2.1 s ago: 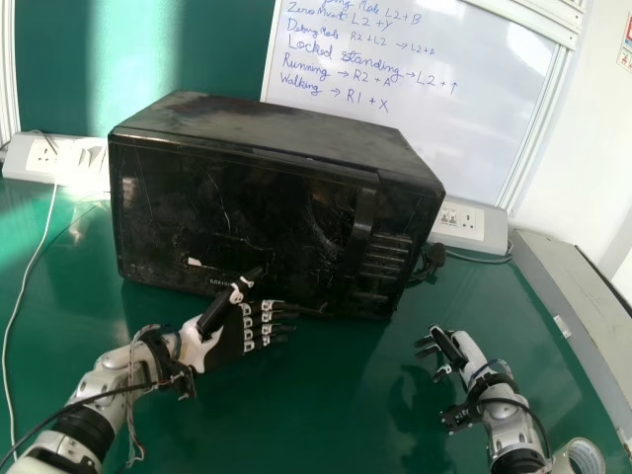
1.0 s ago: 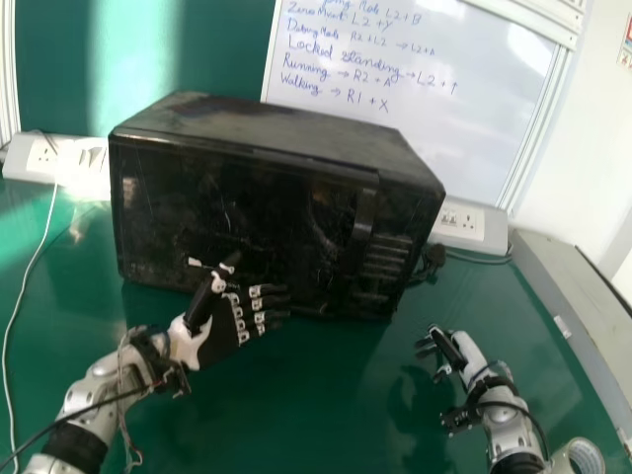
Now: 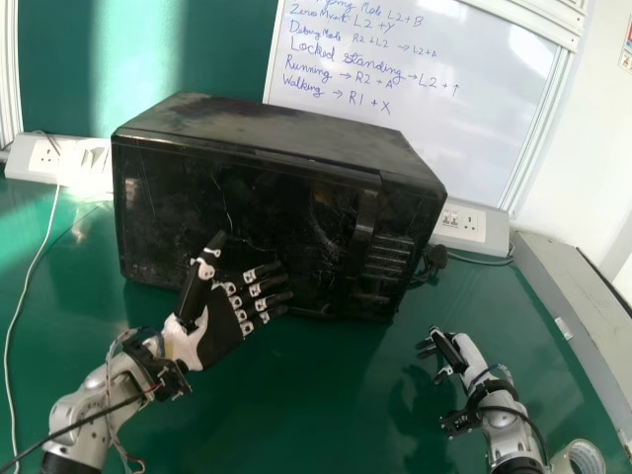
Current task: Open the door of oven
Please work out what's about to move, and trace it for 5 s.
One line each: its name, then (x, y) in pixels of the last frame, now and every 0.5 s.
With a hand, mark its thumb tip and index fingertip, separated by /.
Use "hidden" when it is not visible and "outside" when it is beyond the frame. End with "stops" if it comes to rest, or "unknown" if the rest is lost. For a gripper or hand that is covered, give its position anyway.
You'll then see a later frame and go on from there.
left robot hand: (223, 232)/(280, 264) (228, 224)/(283, 250) (252, 231)/(295, 251) (276, 234)/(309, 249) (294, 230)/(317, 245) (311, 228)/(326, 243) (325, 230)/(338, 245) (333, 229)/(346, 246) (330, 224)/(344, 244) (327, 218)/(343, 242) (330, 216)/(344, 241)

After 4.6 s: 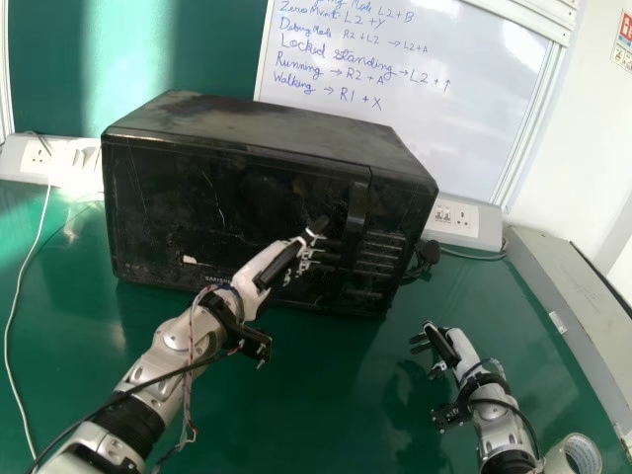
black microwave oven door: (231, 224) (231, 225) (232, 225) (233, 226) (235, 228) (236, 229) (238, 231) (239, 233) (242, 236) (247, 239) (251, 243)
left robot hand: (327, 217)/(343, 242) (331, 216)/(345, 240) (334, 215)/(347, 239) (339, 217)/(351, 241) (344, 221)/(355, 246) (342, 220)/(359, 247) (347, 221)/(367, 253) (351, 225)/(376, 260) (358, 233)/(387, 275) (368, 243)/(397, 295) (374, 249)/(402, 304)

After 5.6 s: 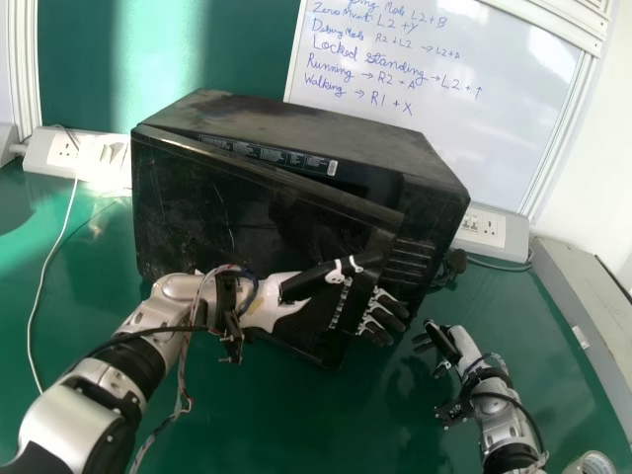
black microwave oven door: (256, 247) (256, 247) (256, 247) (247, 249) (241, 253) (231, 256) (220, 259) (210, 263) (190, 264) (181, 268) (170, 270)
left robot hand: (381, 256)/(408, 315) (381, 250)/(388, 316) (379, 246)/(369, 316) (373, 253)/(350, 329) (363, 264)/(335, 338) (340, 274)/(314, 349) (318, 284)/(294, 360) (294, 293)/(273, 369) (263, 289)/(245, 369) (240, 291)/(222, 377) (214, 289)/(197, 381)

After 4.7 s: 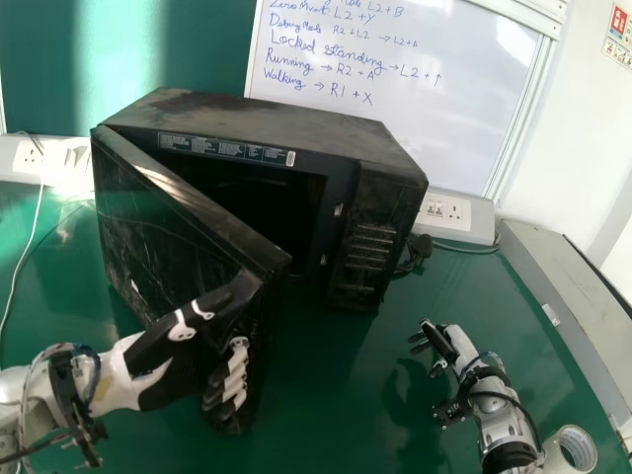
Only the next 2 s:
black microwave oven door: (179, 270) (165, 271) (137, 267) (115, 259) (105, 259)
left robot hand: (232, 292)/(212, 381) (202, 287)/(187, 380) (173, 274)/(161, 366) (137, 252)/(127, 351) (114, 253)/(106, 351)

